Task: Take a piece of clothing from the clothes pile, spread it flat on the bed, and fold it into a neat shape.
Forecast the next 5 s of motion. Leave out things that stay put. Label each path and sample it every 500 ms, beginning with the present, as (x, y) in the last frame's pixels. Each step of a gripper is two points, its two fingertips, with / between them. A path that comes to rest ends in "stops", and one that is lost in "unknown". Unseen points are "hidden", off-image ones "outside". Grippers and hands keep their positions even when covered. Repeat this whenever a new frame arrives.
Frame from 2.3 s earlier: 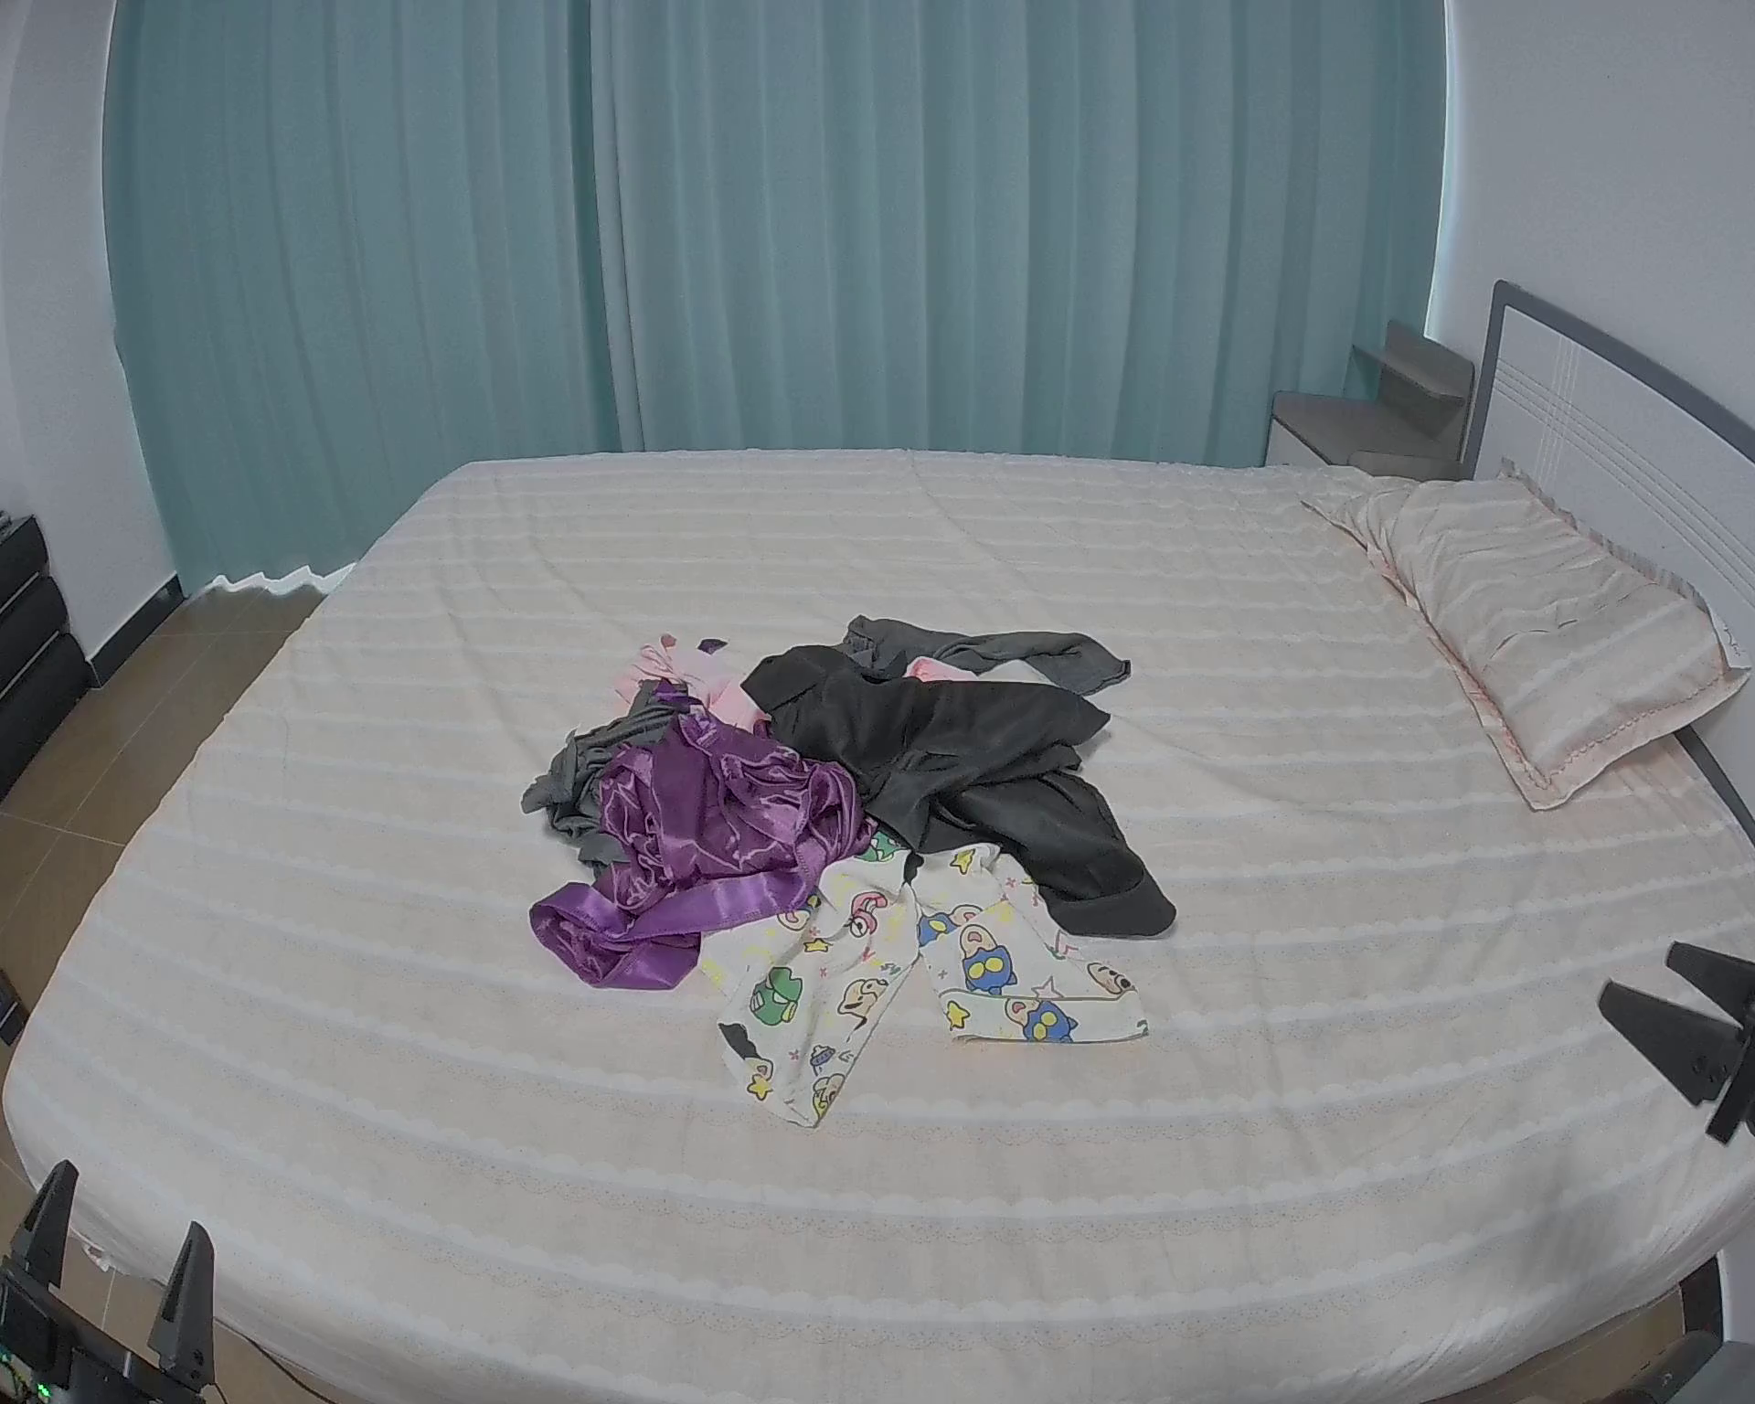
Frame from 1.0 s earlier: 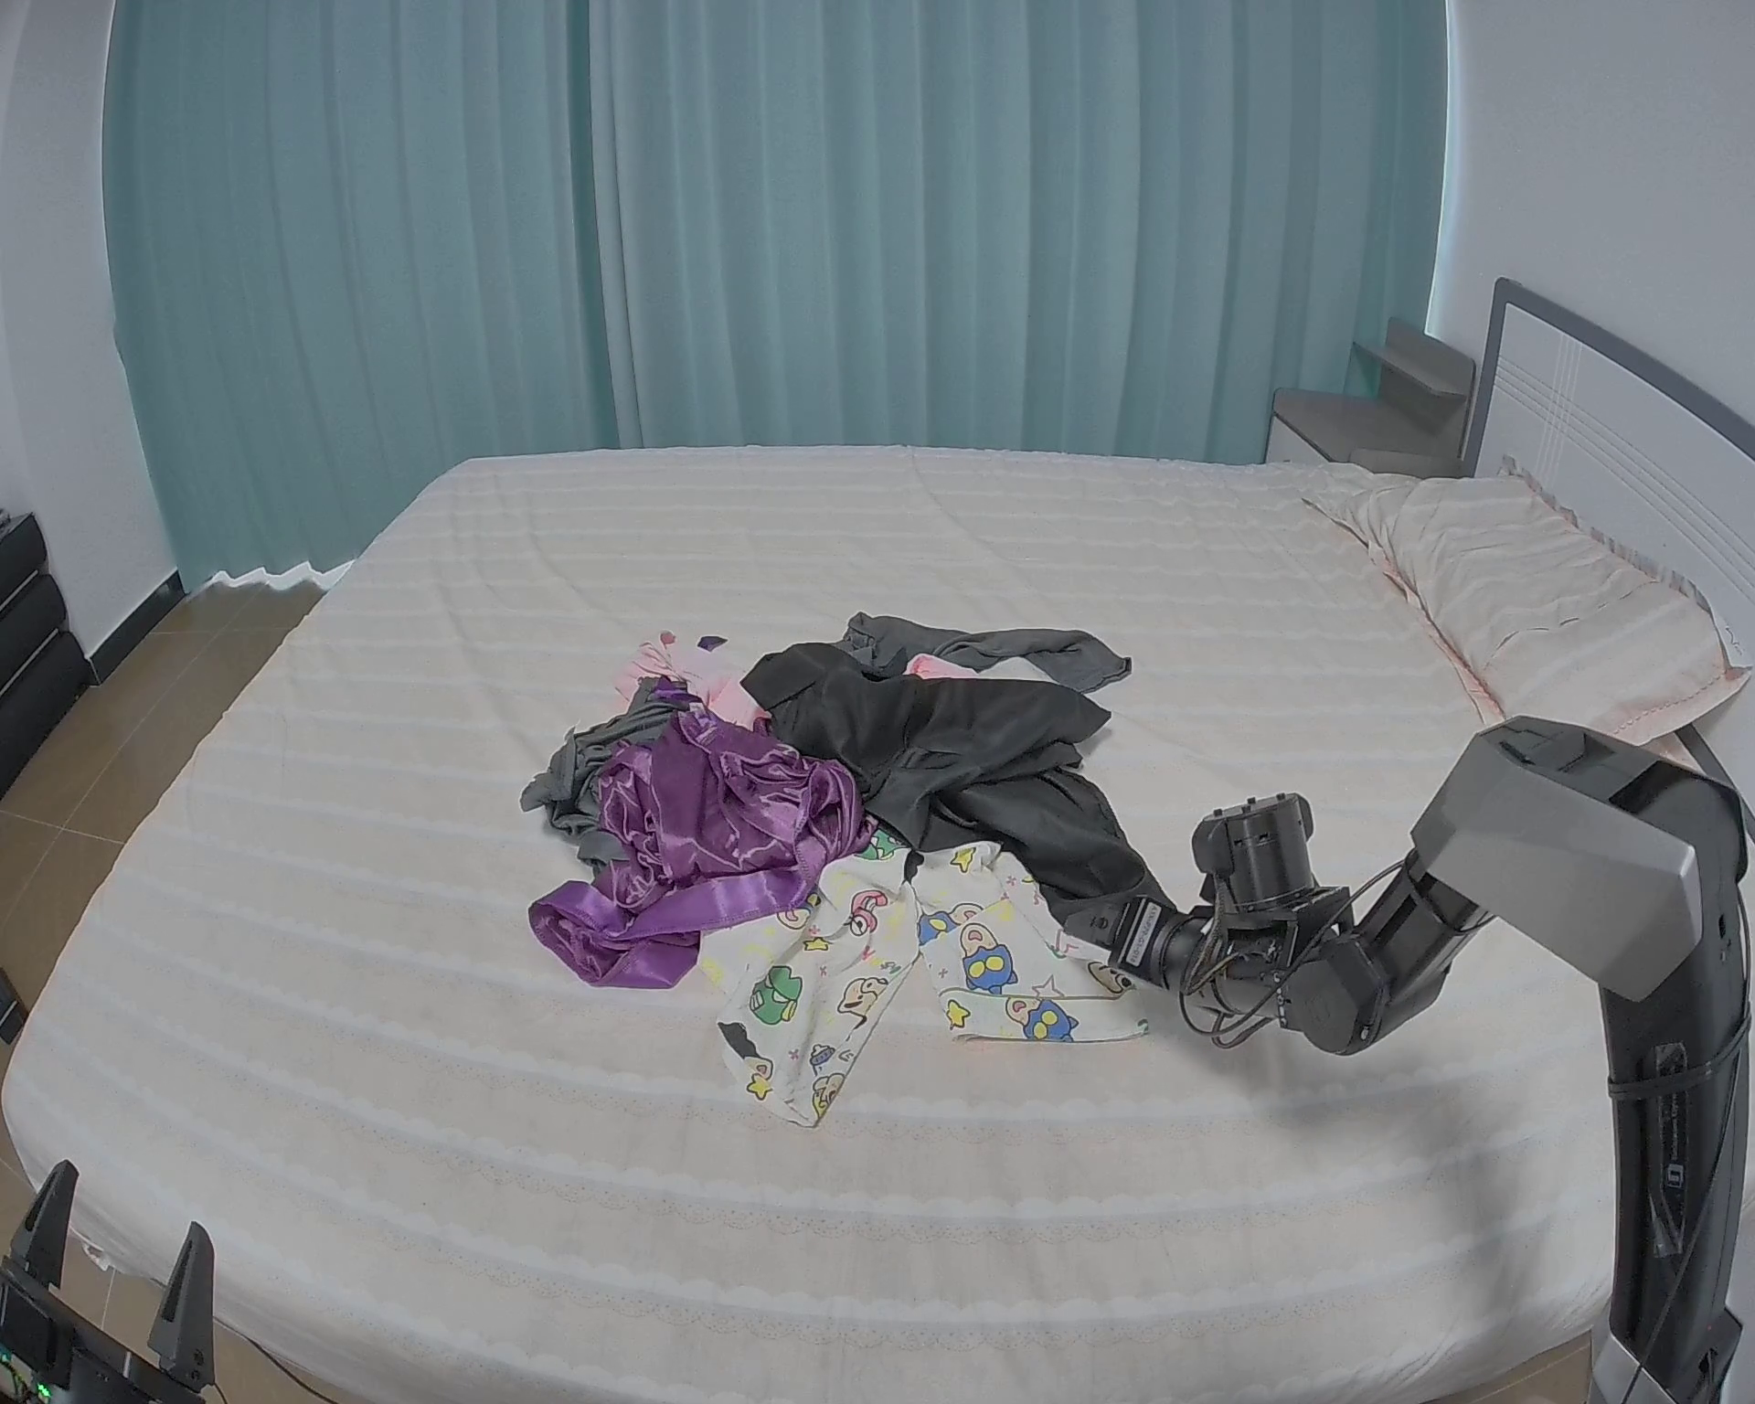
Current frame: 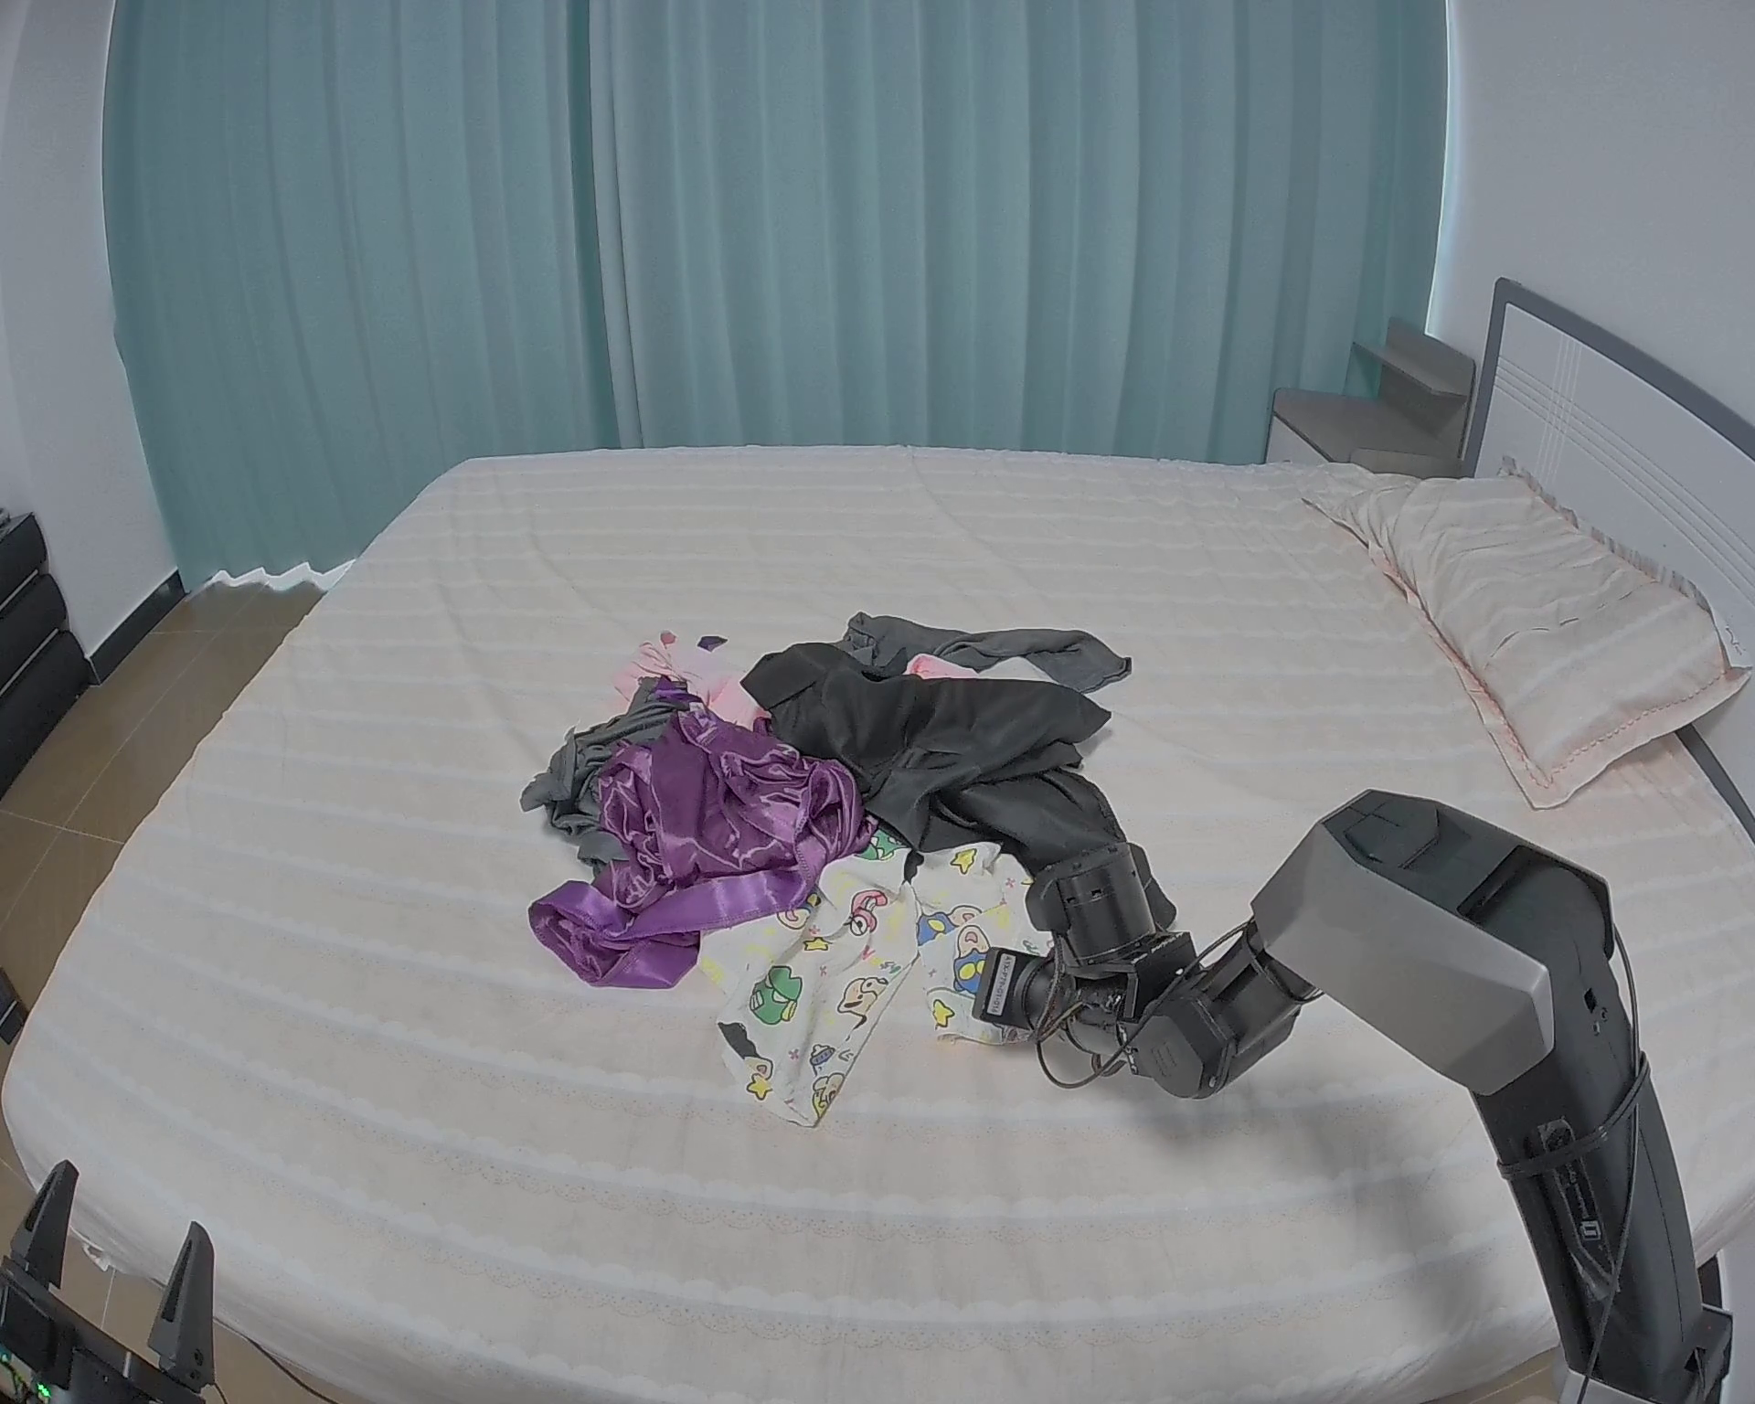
white cartoon-print pajama shirt: (891, 954) (898, 958) (924, 973) (965, 990) (1009, 1004) (1012, 986) (1018, 967) (1026, 960) (1031, 921) stops
robot's left gripper: (73, 1166)/(196, 1226) (73, 1166)/(196, 1226) (76, 1166)/(201, 1230) (23, 1083)/(135, 1184) (182, 912)/(298, 1025) (562, 901)/(723, 947) (789, 921)/(957, 915) (831, 936)/(994, 916) (719, 950)/(860, 914) (696, 1012)/(828, 972) (711, 1005)/(719, 1003)
robot's right gripper: (1002, 981)/(1009, 983) (1027, 980)/(1034, 982) (1074, 974)/(1080, 976) (1169, 857)/(1172, 860) (1212, 745)/(1213, 749) (1210, 692)/(1211, 697) (1184, 626)/(1186, 631) (1184, 602)/(1186, 608) (1210, 501)/(1211, 508) (1214, 503)/(1215, 510) (1254, 593)/(1256, 599)

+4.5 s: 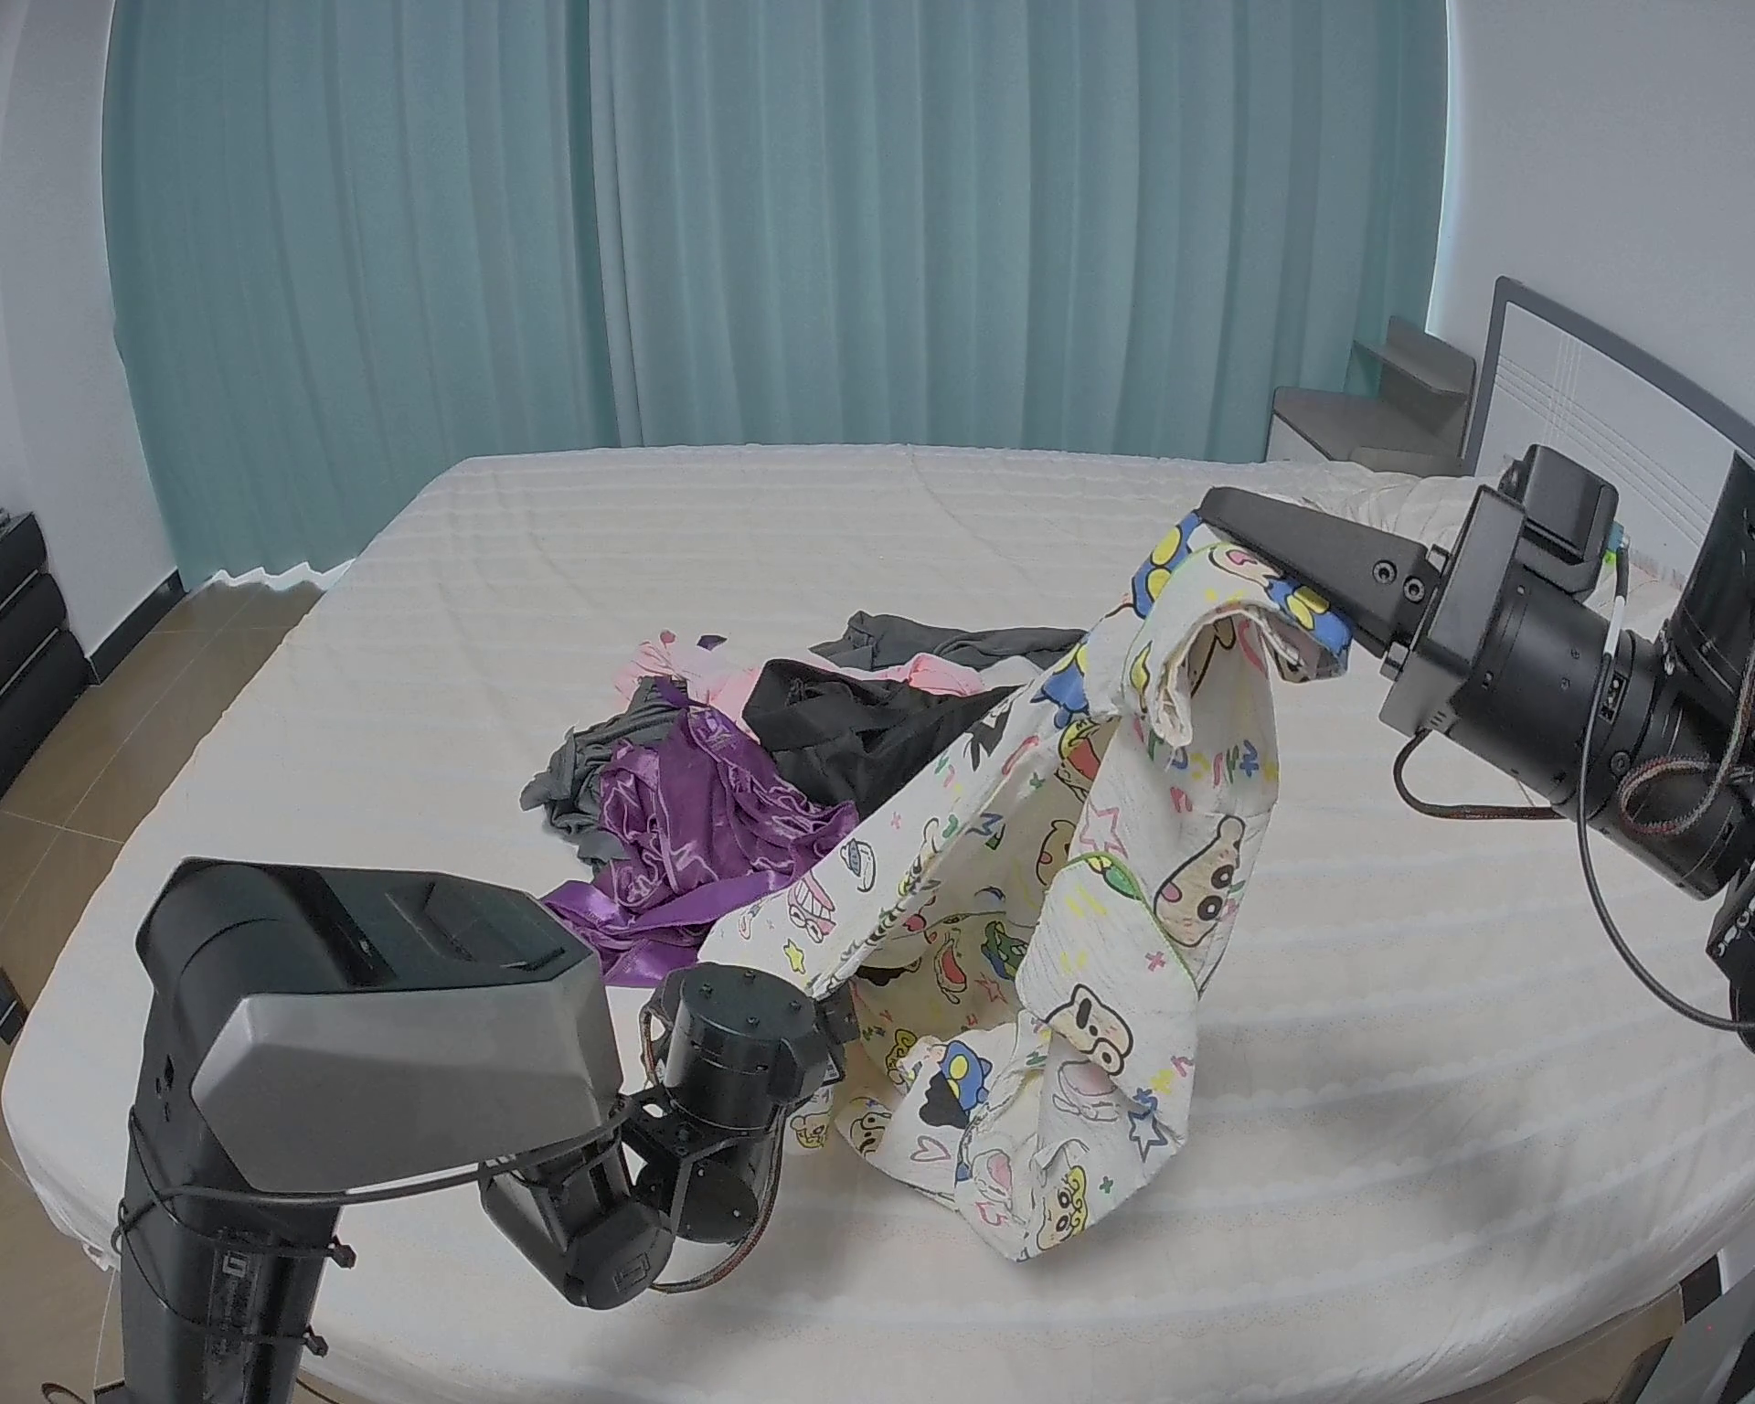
white cartoon-print pajama shirt: (1028, 927) (1030, 931) (1019, 933) (962, 922) (949, 958) (984, 1019) (985, 1003) (975, 981) (963, 970) (968, 947) (986, 931)
robot's left gripper: (696, 1012)/(828, 972) (711, 1005)/(719, 1003) (580, 813)/(587, 811) (455, 579)/(462, 575) (548, 760)/(554, 756) (631, 856)/(636, 852) (630, 868)/(635, 865) (625, 871)/(631, 867) (585, 850)/(590, 845) (556, 819)/(561, 815) (526, 793)/(530, 788)
robot's right gripper: (1214, 503)/(1215, 510) (1254, 593)/(1256, 599) (1308, 535)/(1310, 542) (1323, 425)/(1325, 433) (1243, 657)/(1245, 665) (1196, 748)/(1197, 755) (1194, 755)/(1196, 762) (1199, 751)/(1200, 759) (1198, 749)/(1200, 756) (1195, 700)/(1196, 708) (1187, 665)/(1189, 673)

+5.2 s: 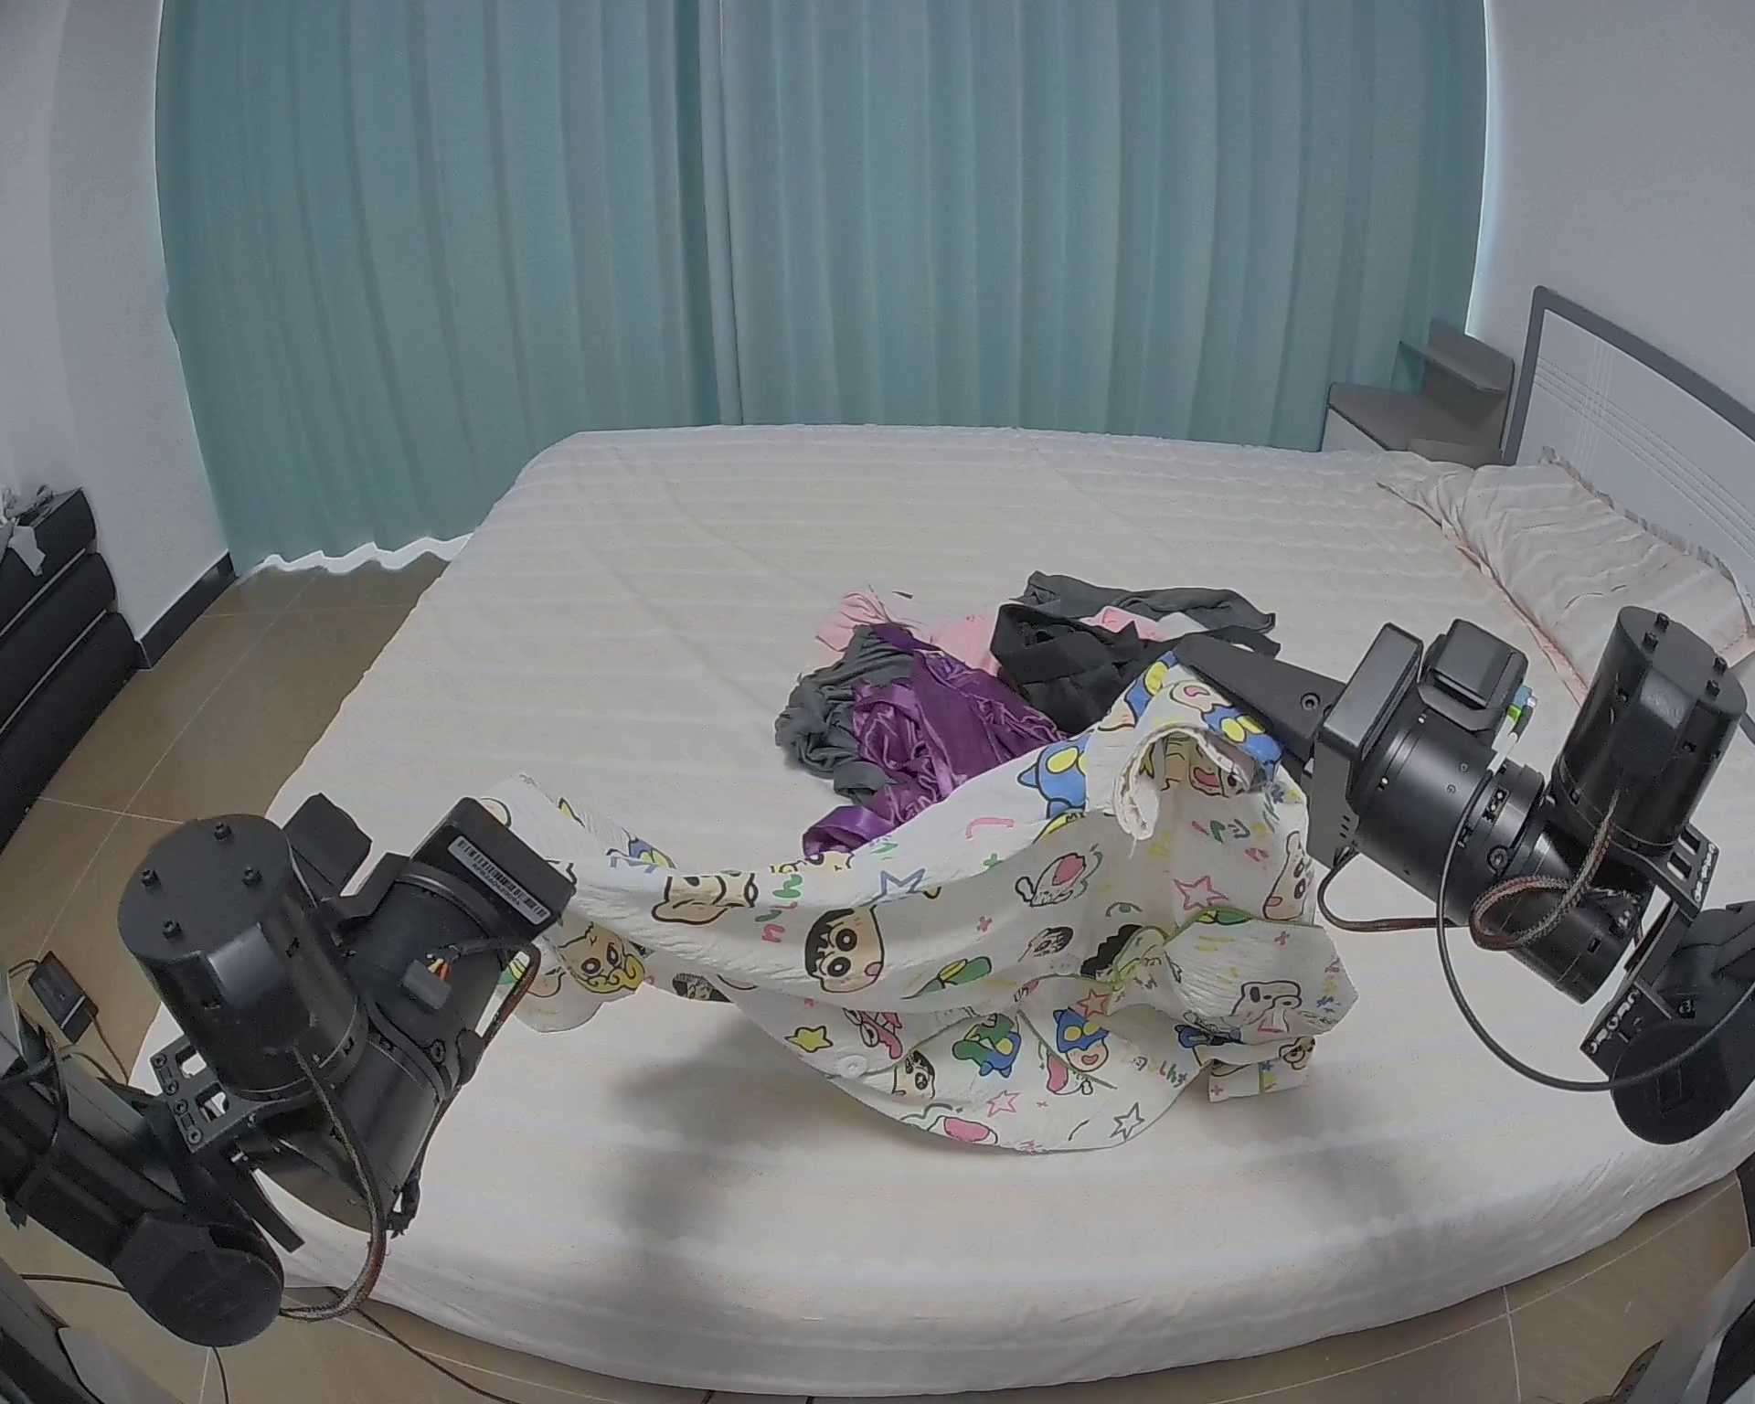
white cartoon-print pajama shirt: (993, 927) (987, 927) (979, 931) (973, 934) (956, 907) (938, 861) (919, 809) (864, 817) (850, 884) (845, 952) (845, 1020)
robot's left gripper: (521, 790)/(526, 786) (512, 782)/(517, 777) (498, 773)/(503, 768) (499, 775)/(504, 770) (491, 760)/(496, 755) (429, 695)/(434, 691) (285, 571)/(289, 565) (253, 572)/(257, 566) (394, 662)/(399, 658) (498, 681)/(503, 678) (550, 744)/(554, 741)
robot's right gripper: (1186, 650)/(1188, 658) (1178, 618)/(1179, 626) (1179, 610)/(1181, 618) (1198, 615)/(1199, 623) (1238, 608)/(1238, 615) (1356, 515)/(1355, 523) (1519, 367)/(1514, 377) (1370, 366)/(1369, 375) (1205, 441)/(1208, 449) (1123, 522)/(1127, 528) (1075, 627)/(1079, 631)

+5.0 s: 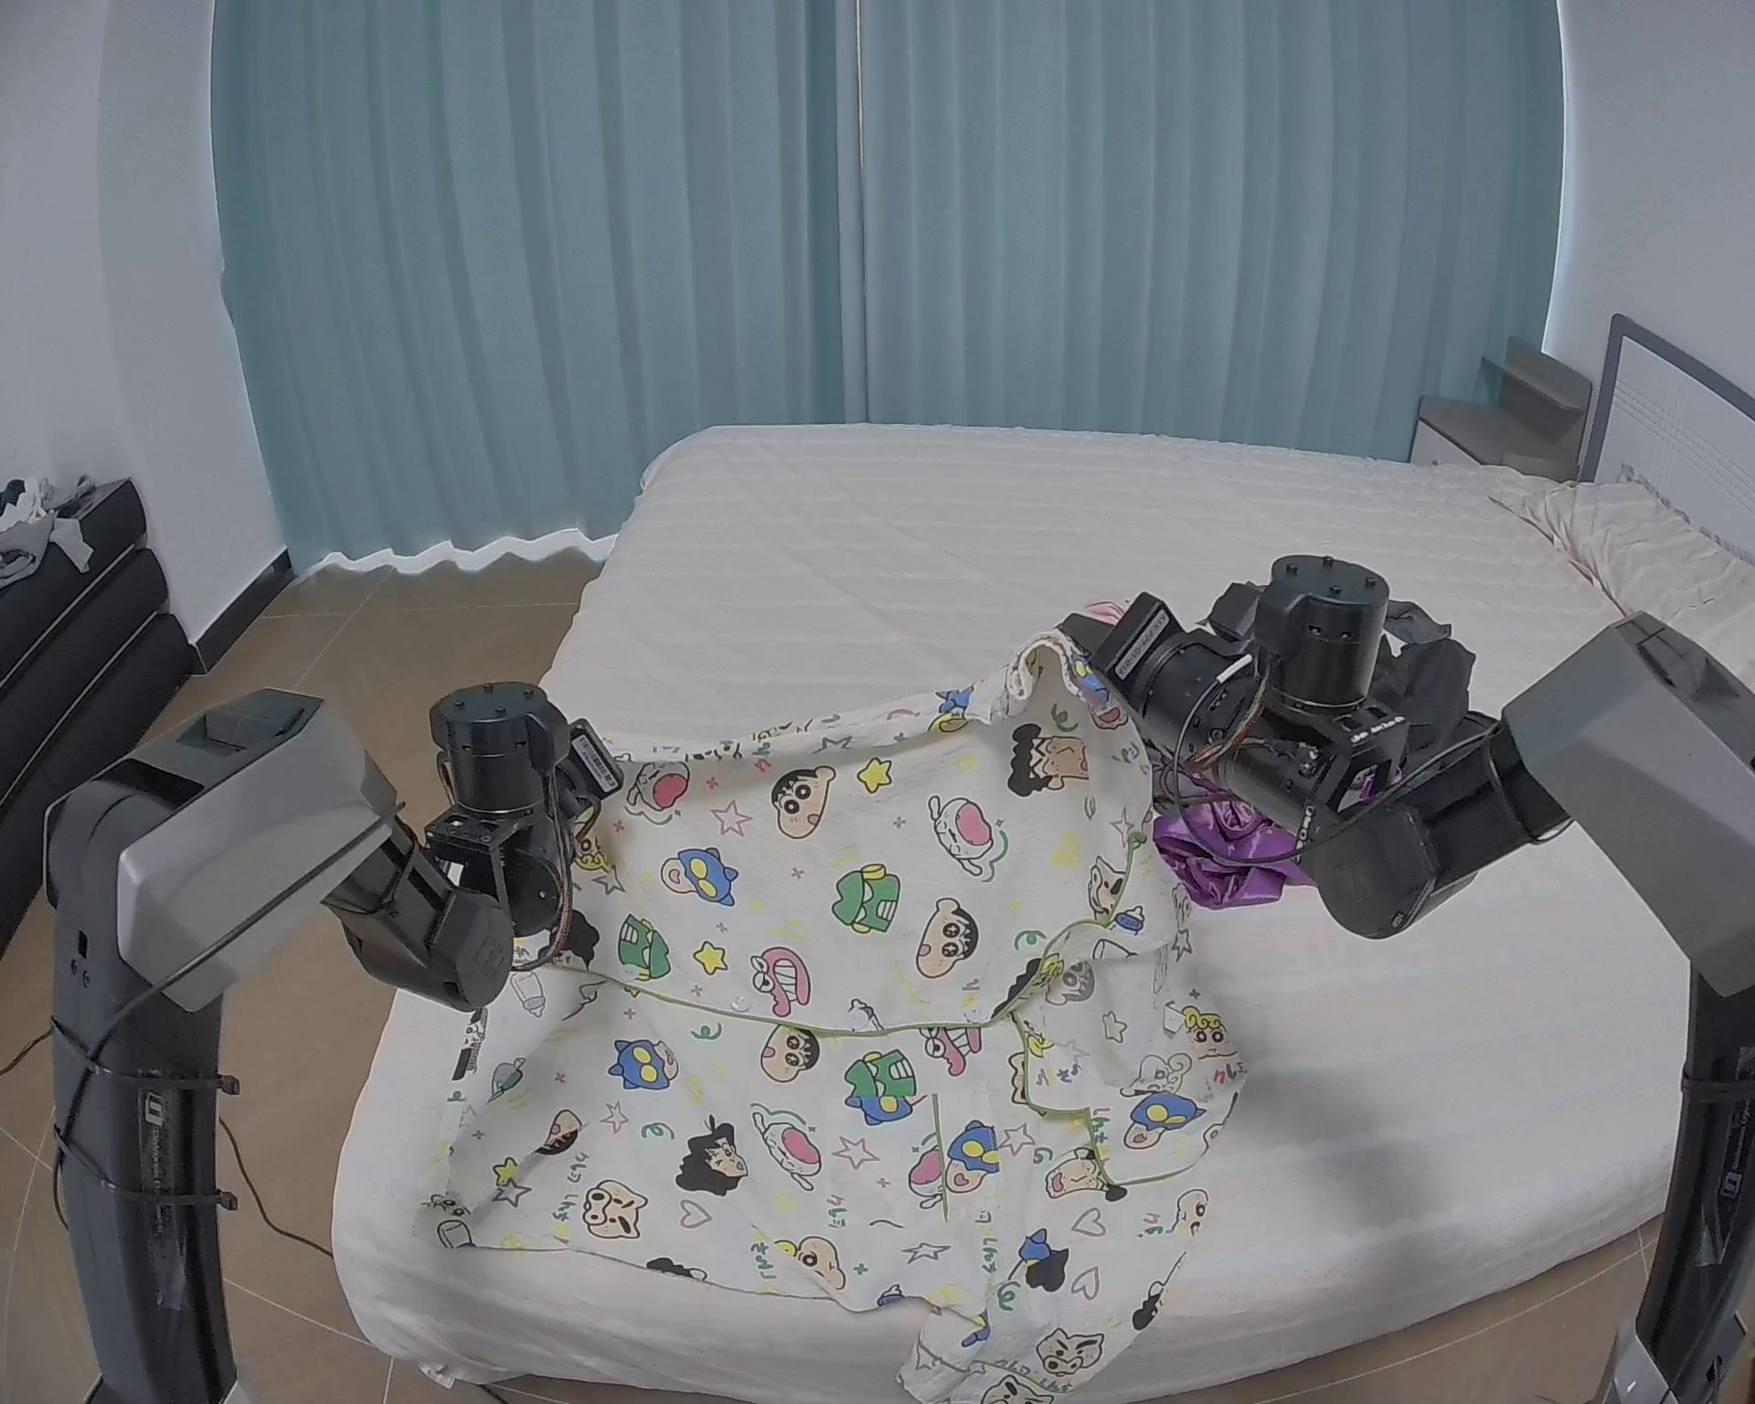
white cartoon-print pajama shirt: (845, 1020) (841, 1052) (834, 1072) (823, 1081) (823, 1083) stops
robot's left gripper: (550, 744)/(554, 741) (584, 785)/(588, 783) (552, 816)/(633, 773) (497, 794)/(590, 744) (484, 771)/(579, 721) (476, 858)/(577, 797) (526, 964)/(615, 867) (528, 966)/(607, 860) (525, 976)/(605, 871) stops
robot's right gripper: (1075, 627)/(1079, 631) (1057, 679)/(1062, 684) (1028, 667)/(1092, 729) (1060, 687)/(1134, 759) (1103, 776)/(1185, 841) (1167, 919)/(1254, 958) (1146, 1020)/(1234, 1030) (1130, 1014)/(1199, 1024) (1188, 1017)/(1192, 1018) (1277, 1026)/(1280, 1027) (1307, 1037)/(1311, 1038)

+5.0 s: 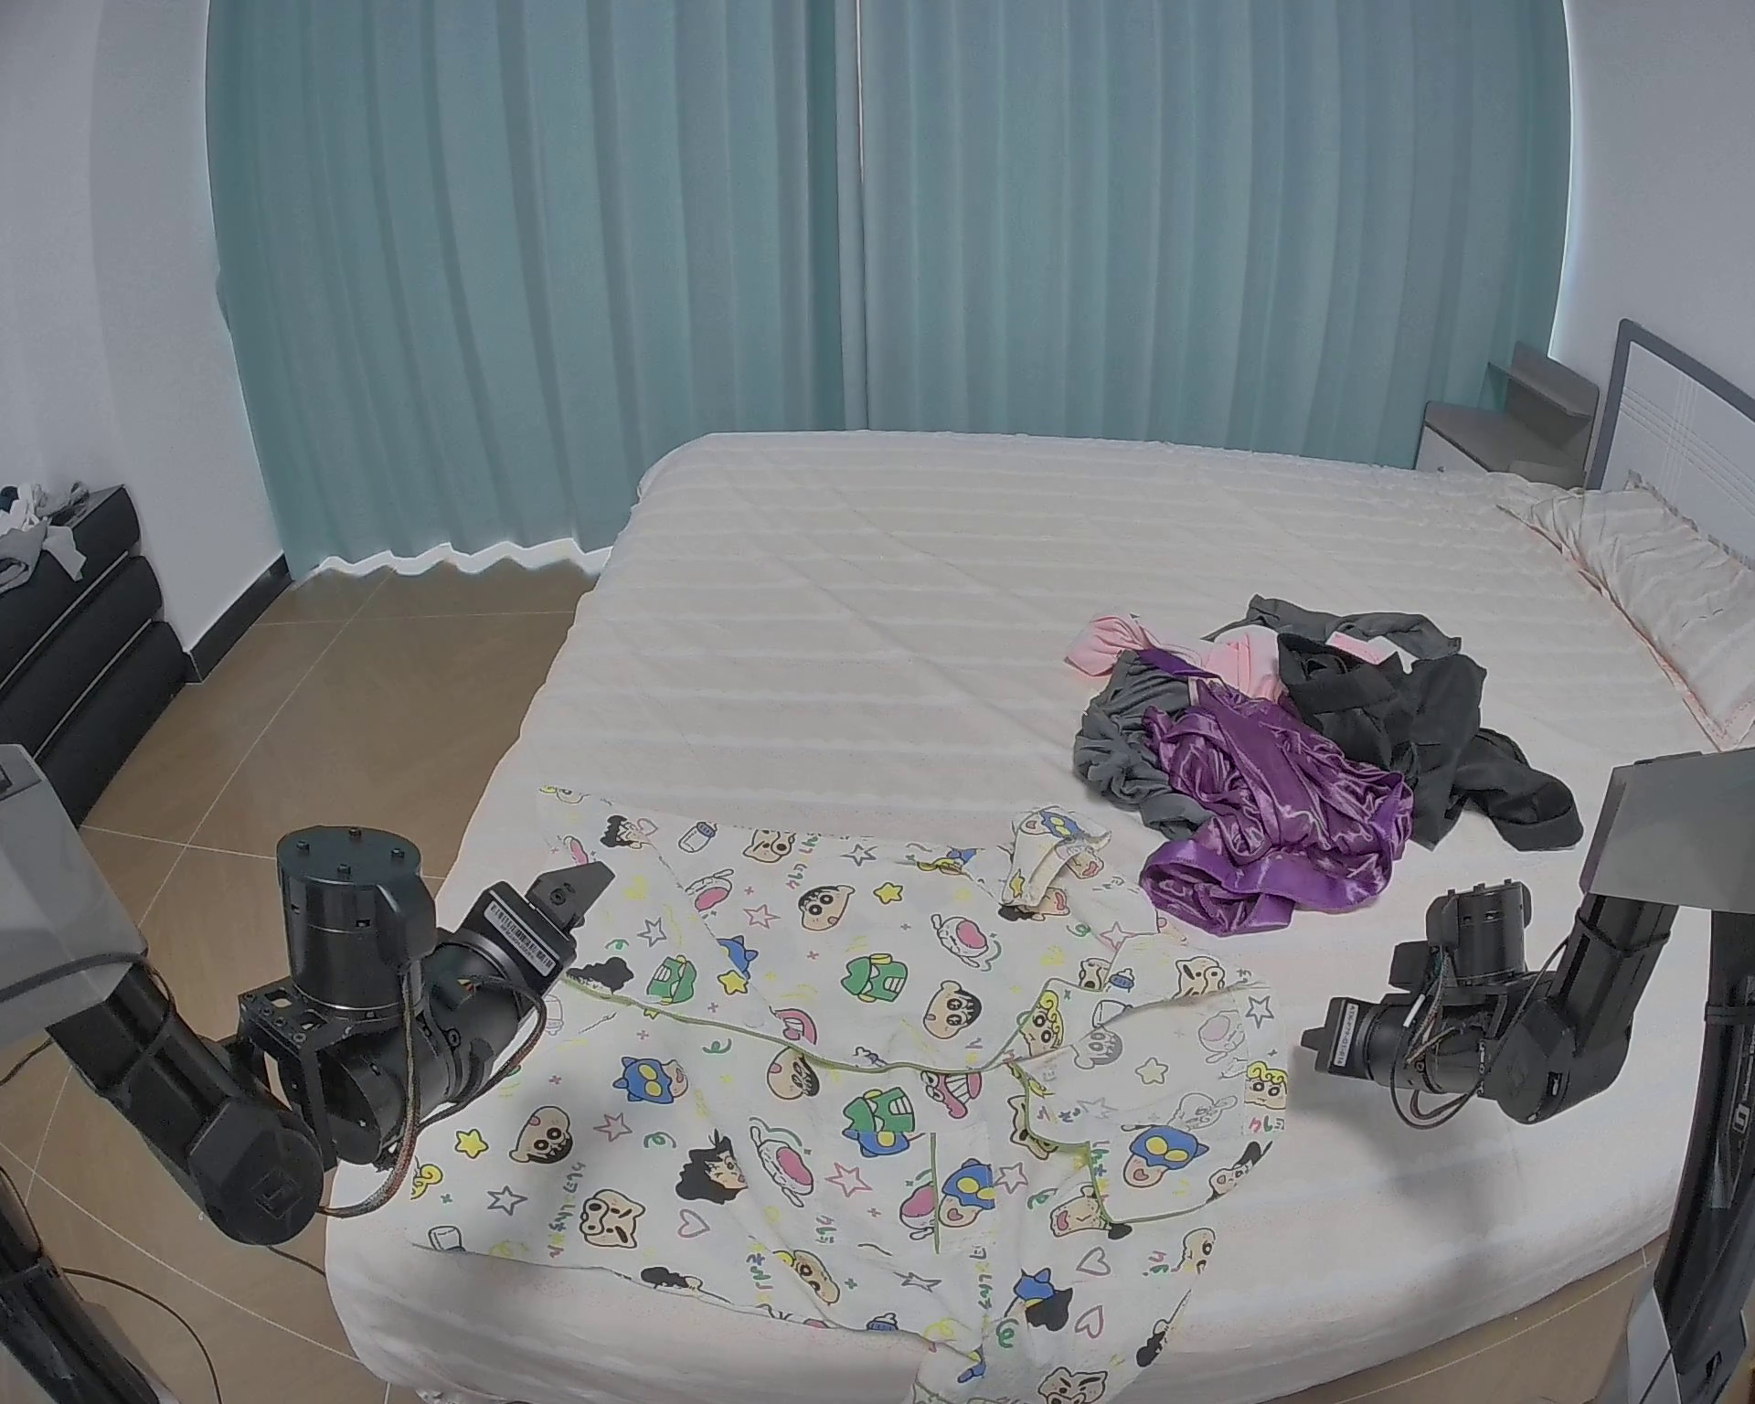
white cartoon-print pajama shirt: (836, 1086) (836, 1086) (836, 1086) (836, 1086) (836, 1086) (836, 1086) (837, 1097) (839, 1120) stops
robot's left gripper: (522, 980)/(602, 876) (526, 998)/(608, 897) (515, 1025)/(594, 921) (512, 1029)/(588, 924) (509, 1027)/(586, 922) (507, 1026)/(583, 920) (497, 994)/(551, 872) stops
robot's right gripper: (1307, 1037)/(1311, 1038) (1181, 919)/(1267, 958) (1020, 790)/(1106, 861) (959, 841)/(1048, 905) (959, 834)/(1050, 896) (974, 828)/(1067, 889) (974, 854)/(1069, 910) (961, 860)/(1058, 915) (976, 901)/(1076, 951) (956, 835)/(1051, 889) (995, 757)/(1074, 826)

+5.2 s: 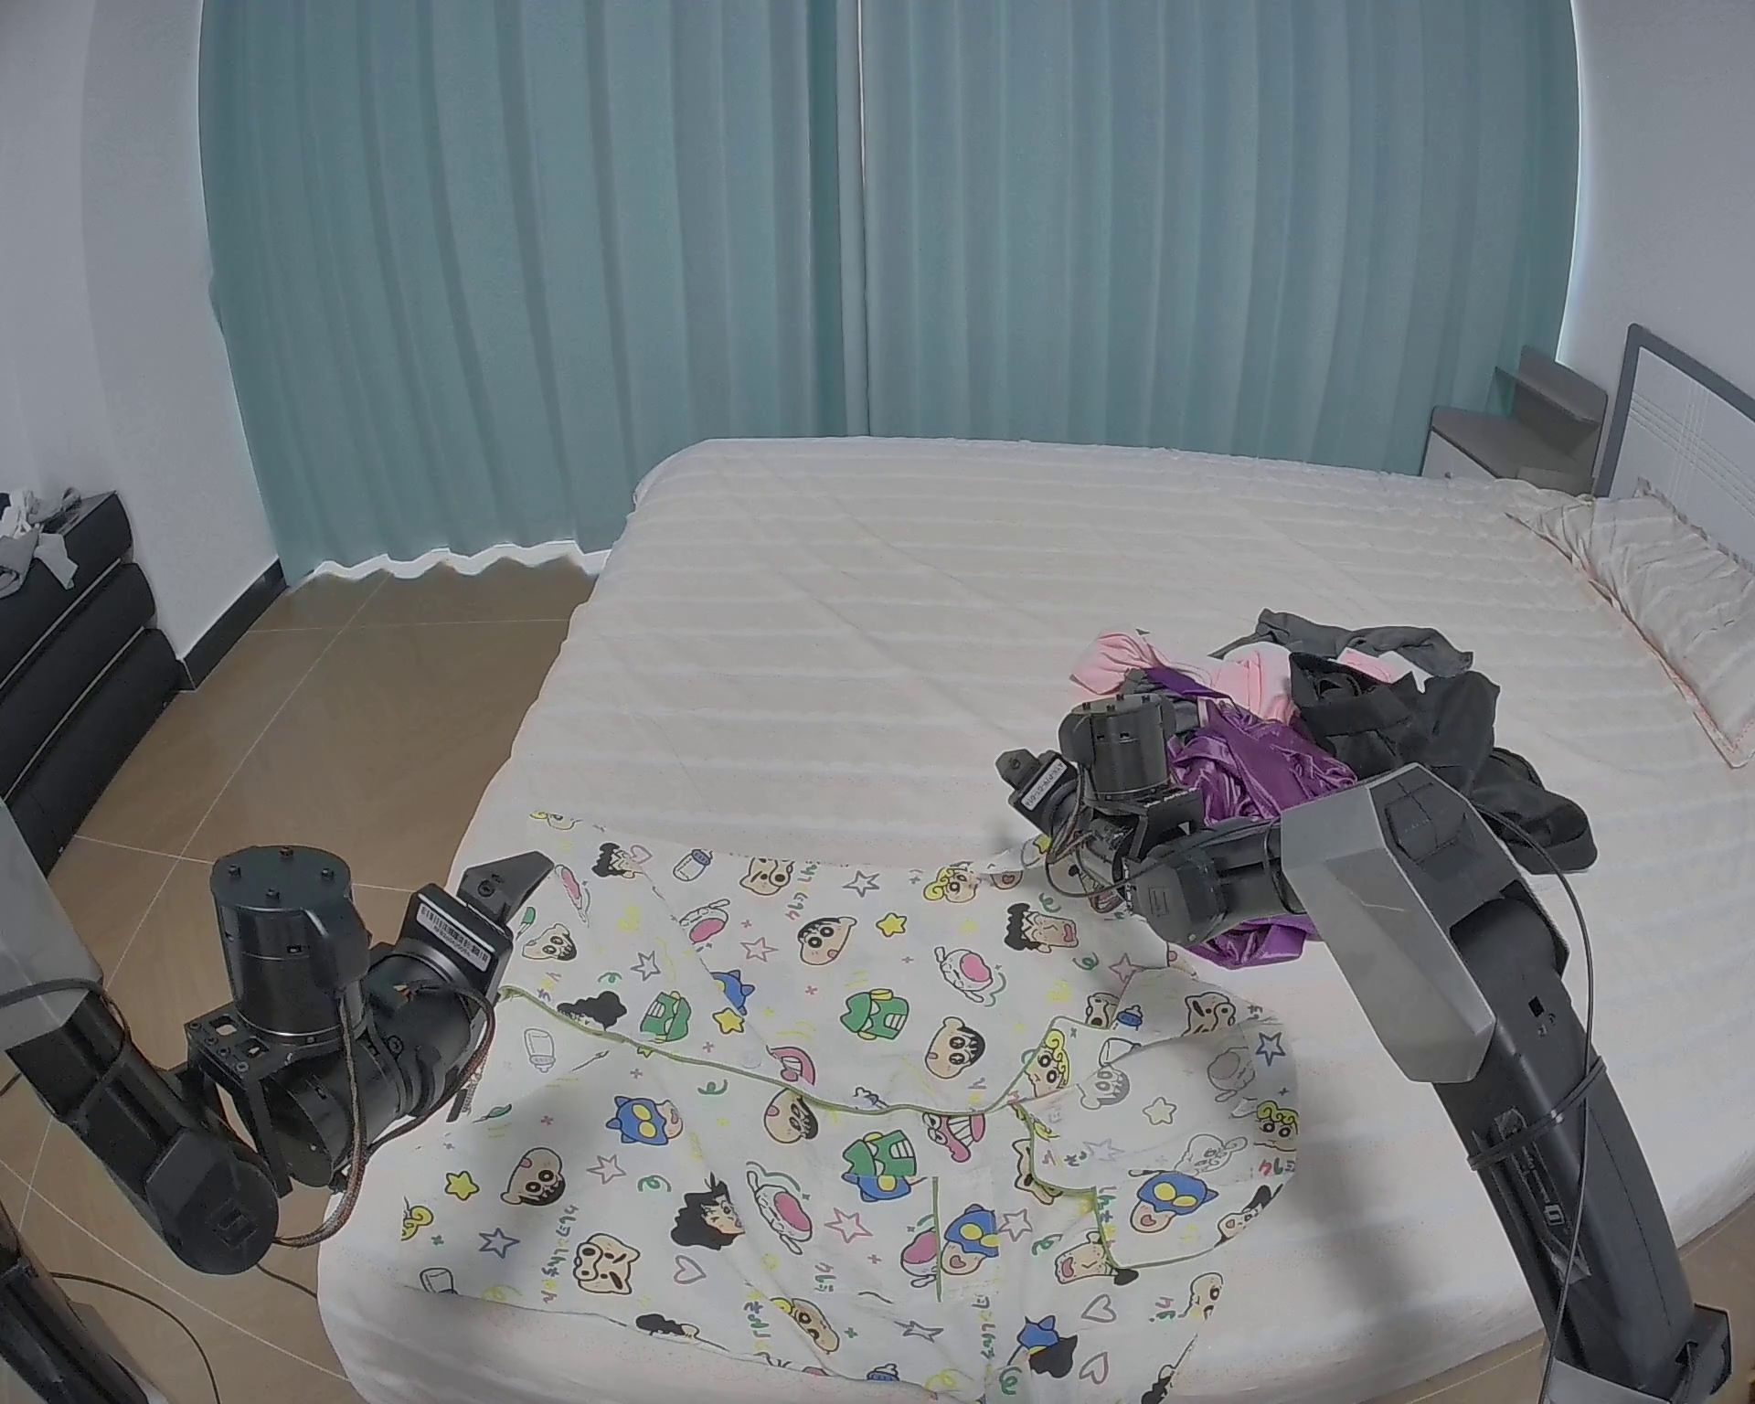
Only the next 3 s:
white cartoon-print pajama shirt: (842, 1122) (843, 1119) (845, 1116) (847, 1108) (847, 1108) (847, 1108) (847, 1068)
robot's right gripper: (1009, 763)/(1086, 831) (1004, 692)/(1072, 774) (1032, 716)/(1100, 797) (1068, 642)/(1125, 739) (1087, 682)/(1148, 776) (1105, 565)/(1179, 664) (1128, 668)/(1217, 749)

